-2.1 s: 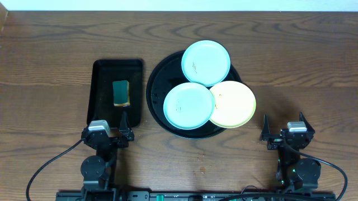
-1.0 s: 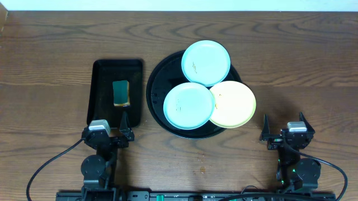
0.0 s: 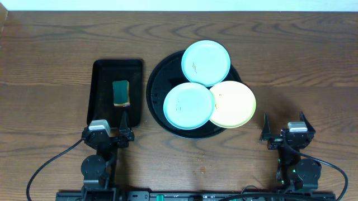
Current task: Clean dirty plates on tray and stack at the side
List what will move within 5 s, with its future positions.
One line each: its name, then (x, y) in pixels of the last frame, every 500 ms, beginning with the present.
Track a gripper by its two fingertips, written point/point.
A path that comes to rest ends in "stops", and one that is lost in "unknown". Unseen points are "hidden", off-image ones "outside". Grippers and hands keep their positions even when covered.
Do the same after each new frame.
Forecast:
light blue plate: (189, 106) (189, 106) (189, 106) (189, 106) (189, 106) (189, 106) (189, 106) (189, 106) (188, 106) (186, 105) (189, 98)
robot's left gripper: (98, 116)/(124, 113) (98, 116)/(124, 113) (98, 116)/(124, 113) (99, 118)/(125, 115) (88, 106)/(119, 102) (98, 89)/(126, 84) (102, 90)/(129, 85) (101, 90)/(128, 85) (101, 90)/(128, 85) (101, 90)/(128, 85) (99, 86)/(127, 81)
robot's right gripper: (266, 114)/(299, 113) (261, 113)/(292, 110) (269, 99)/(302, 98) (248, 76)/(271, 78) (211, 88)/(237, 87) (198, 95)/(220, 95) (202, 100)/(217, 99) (208, 96)/(225, 96) (206, 106)/(218, 105) (209, 105)/(209, 105) (214, 85)/(214, 85)

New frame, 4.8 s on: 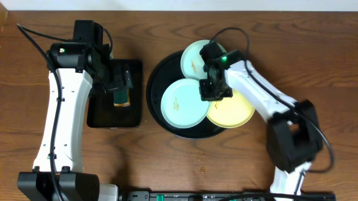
light blue plate: (186, 103) (193, 89) (191, 91) (188, 95) (187, 97) (187, 98) (186, 97) (186, 97) (187, 98) stops
green and yellow sponge: (121, 93) (121, 93) (121, 93) (121, 93) (121, 93) (120, 92) (121, 92) (121, 92) (118, 85) (111, 71) (106, 64)
robot's left gripper: (101, 89)/(128, 84) (101, 85)/(130, 80) (110, 90)/(136, 86) (110, 96)/(128, 93) (115, 102)/(126, 100) (112, 95)/(130, 91) (120, 86)/(122, 86) (114, 93)/(128, 90) (113, 76)/(115, 76) (103, 60)/(105, 60) (105, 62)/(106, 62)
robot's right gripper: (209, 99)/(209, 99) (221, 82)/(221, 82) (215, 83)/(215, 83) (211, 93)/(211, 93) (210, 94)/(210, 94) stops

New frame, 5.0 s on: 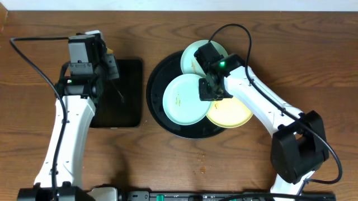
green and yellow sponge: (106, 64) (108, 67) (108, 70) (110, 73) (114, 72) (117, 70) (124, 71) (144, 80) (162, 87) (172, 93) (174, 96)
robot's left gripper: (105, 62)/(106, 62) (106, 66)/(107, 66) (106, 65)/(107, 65) (107, 72)/(108, 71) (104, 70)/(105, 70) (108, 68)/(110, 67) (118, 66)/(120, 66) (140, 75)/(142, 75) (167, 83)/(168, 84) (173, 91)/(174, 91) (174, 93)/(175, 94)
robot's right gripper: (211, 96)/(211, 96) (211, 96)/(211, 96) (211, 97)/(211, 97) (209, 98)/(209, 98) (212, 98)/(212, 98) (217, 92)/(217, 92) (214, 97)/(214, 97) (212, 98)/(212, 98) (210, 100)/(210, 100) stops

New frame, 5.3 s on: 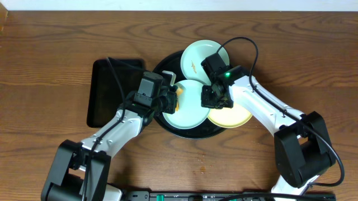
light blue plate: (186, 104) (186, 105) (186, 105) (186, 103) (185, 100) (184, 98) stops
light blue plate: (205, 63) (205, 63) (205, 63) (207, 63) (209, 63) (212, 63) stops
green and yellow sponge: (175, 99) (177, 103) (180, 106) (180, 102) (180, 100) (181, 98) (181, 98) (181, 98) (181, 98) (180, 97) (178, 94)
robot's left gripper: (174, 96)/(175, 96) (177, 100)/(179, 100) (179, 104)/(180, 104) (179, 101)/(180, 101) (180, 95)/(181, 96) (180, 95)/(181, 96) (180, 95)/(181, 96) (179, 95)/(181, 96) (179, 95)/(180, 96) (178, 93)/(179, 93) (177, 89)/(178, 90)

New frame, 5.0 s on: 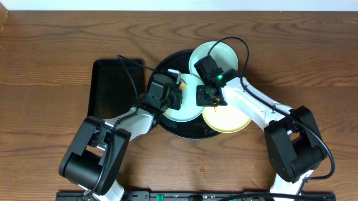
light blue plate: (182, 98) (181, 99) (181, 103) (180, 103) (180, 103) (180, 104) (180, 104) (181, 100) (189, 91) (205, 83) (206, 83)
green and yellow sponge: (178, 94) (180, 89) (176, 80) (173, 84) (173, 89) (172, 94) (170, 95) (158, 88) (134, 79) (116, 91) (117, 92)
robot's left gripper: (177, 89)/(178, 90) (179, 84)/(180, 85) (175, 75)/(176, 75) (171, 77)/(172, 78) (172, 84)/(173, 85) (171, 90)/(172, 90) (167, 95)/(169, 95) (163, 77)/(164, 78) (130, 75)/(132, 75) (115, 90)/(116, 90) (115, 89)/(116, 88)
robot's right gripper: (205, 101)/(205, 101) (205, 101)/(205, 101) (204, 102)/(204, 102) (204, 102)/(204, 102) (204, 102)/(204, 102) (204, 102)/(204, 102) (204, 101)/(204, 101) (203, 101)/(203, 101) (210, 77)/(210, 77) (207, 60)/(207, 60) (224, 67)/(240, 64)

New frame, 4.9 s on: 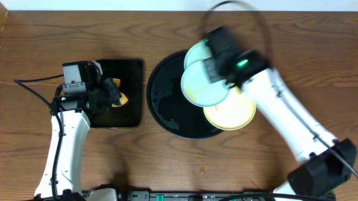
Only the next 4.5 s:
light blue plate: (206, 83) (206, 83) (206, 83) (206, 83) (205, 85) (208, 84) (206, 75) (200, 67) (196, 66) (198, 74)
robot's left gripper: (115, 91)/(117, 90) (112, 85)/(113, 85) (115, 90)/(116, 90) (115, 90)/(116, 90) (115, 90)/(116, 90) (115, 90)/(117, 90) (112, 90)/(114, 89) (103, 93)/(123, 87) stops
robot's right gripper: (213, 67)/(229, 62) (236, 77)/(249, 77) (227, 80)/(237, 79) (229, 79)/(236, 79) (226, 81)/(230, 81) (230, 80)/(230, 80) (228, 53)/(228, 53) (223, 53)/(223, 53) (201, 57)/(201, 57) (202, 61)/(202, 61)

